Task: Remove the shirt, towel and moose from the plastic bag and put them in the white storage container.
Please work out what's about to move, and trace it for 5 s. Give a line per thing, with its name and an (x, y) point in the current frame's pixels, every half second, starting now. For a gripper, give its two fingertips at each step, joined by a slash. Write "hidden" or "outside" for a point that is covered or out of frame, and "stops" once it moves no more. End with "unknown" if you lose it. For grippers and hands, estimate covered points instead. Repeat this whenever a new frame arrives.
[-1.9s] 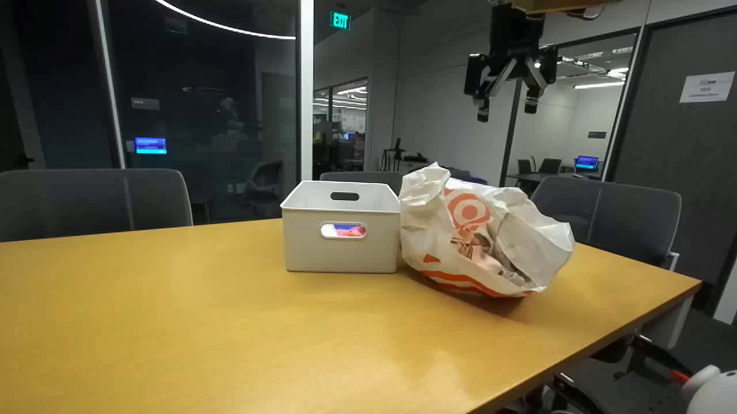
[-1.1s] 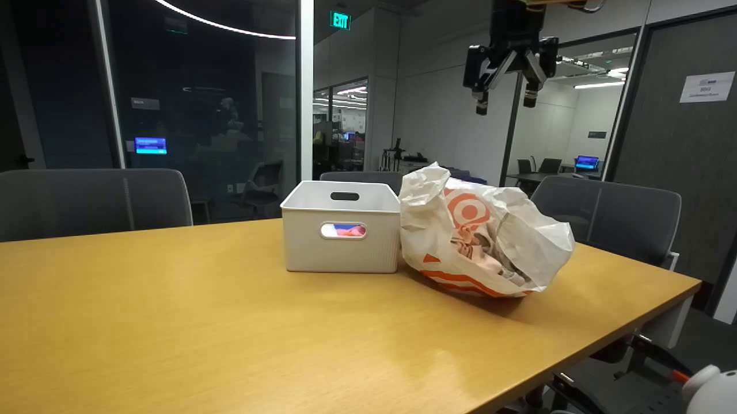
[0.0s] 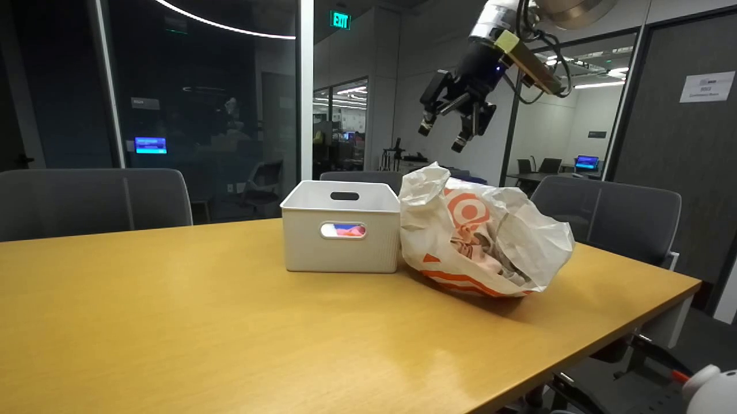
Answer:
gripper: (455, 152)/(424, 136) (472, 181)/(441, 158) (495, 196)/(459, 190) (481, 196)/(446, 190) (477, 197)/(442, 190) (482, 211)/(446, 203) (509, 232)/(473, 224) (507, 243)/(472, 239) (508, 253)/(474, 255) (499, 257)/(479, 259) (493, 252)/(487, 253)

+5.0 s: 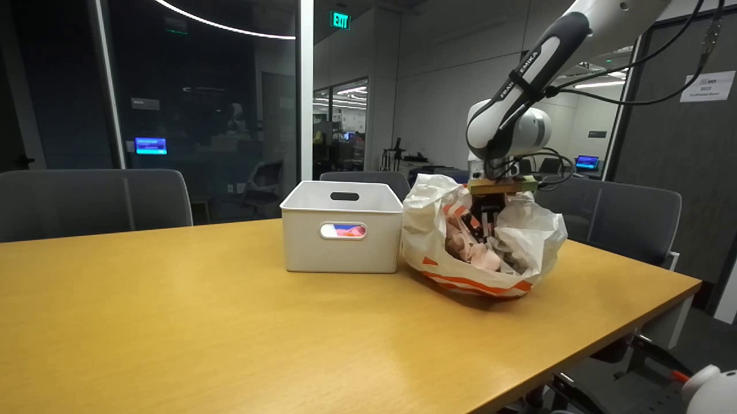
peach shirt: (472, 250) (465, 238) (461, 227) (484, 224) (472, 214) (462, 188) (453, 151) (436, 130) (409, 131) (381, 148) (365, 178)
light grey towel: (504, 253) (500, 238) (500, 223) (529, 205) (514, 187) (496, 152) (484, 110) (459, 90) (426, 95) (394, 120) (375, 154)
gripper: (493, 252)/(487, 253) (487, 226)/(482, 226) (489, 208)/(484, 205) (507, 192)/(503, 188) (492, 174)/(488, 171) (474, 145)/(470, 142) (469, 105)/(464, 103) (452, 77)/(447, 77) (422, 71)/(418, 72) (383, 98)/(378, 98) (369, 138)/(365, 138)

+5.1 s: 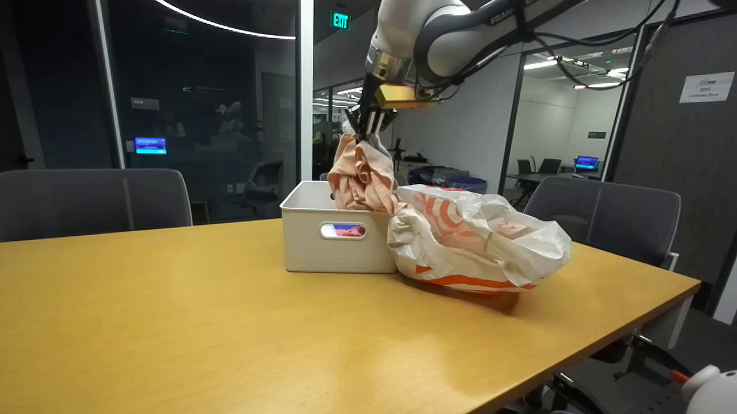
peach shirt: (363, 182) (349, 220) (344, 233) stops
light grey towel: (372, 159) (348, 204) hidden hidden hidden hidden hidden hidden hidden hidden hidden
gripper: (366, 143)/(361, 144) (346, 162)/(336, 163) (366, 144)/(338, 145) (413, 148)/(379, 147) (457, 182)/(419, 176) (476, 223)/(437, 213) (479, 241)/(442, 230) (477, 255)/(442, 247) (466, 257)/(435, 257) (457, 264)/(436, 264) (446, 262)/(442, 262)

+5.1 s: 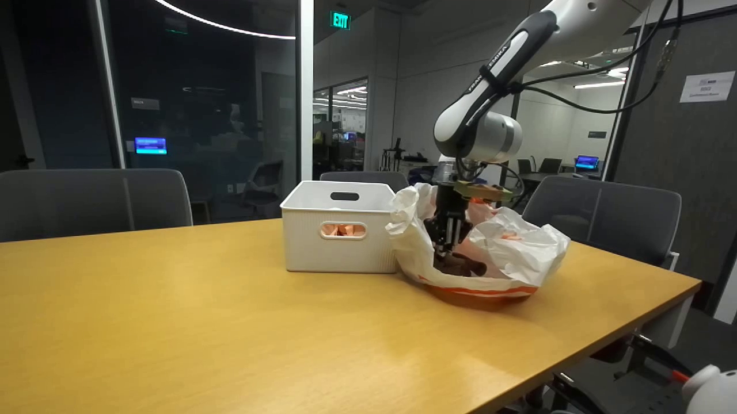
brown plush moose: (449, 261) (456, 246) (459, 225) (457, 217) (455, 209) (457, 196) (467, 174) (459, 149) (430, 135) (400, 129) (372, 135)
gripper: (446, 261)/(443, 261) (458, 246)/(455, 246) (471, 222)/(468, 221) (458, 203)/(455, 201) (451, 199)/(448, 198) (466, 194)/(463, 192) (493, 170)/(490, 168) (470, 148)/(468, 146) (441, 135)/(439, 134) (408, 122)/(405, 121) (380, 131)/(377, 131)

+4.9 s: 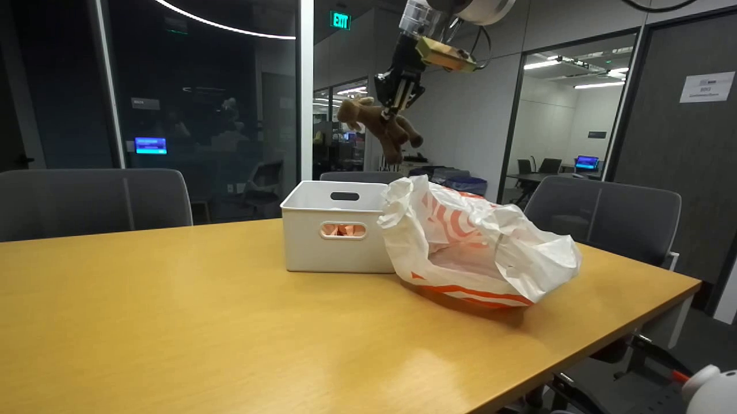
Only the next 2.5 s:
brown plush moose: (379, 125) (354, 161) (337, 220) stops
gripper: (388, 123)/(385, 123) (365, 158)/(362, 158) (371, 162)/(351, 160) (404, 146)/(371, 143) (440, 129)/(399, 129) (459, 128)/(415, 129)

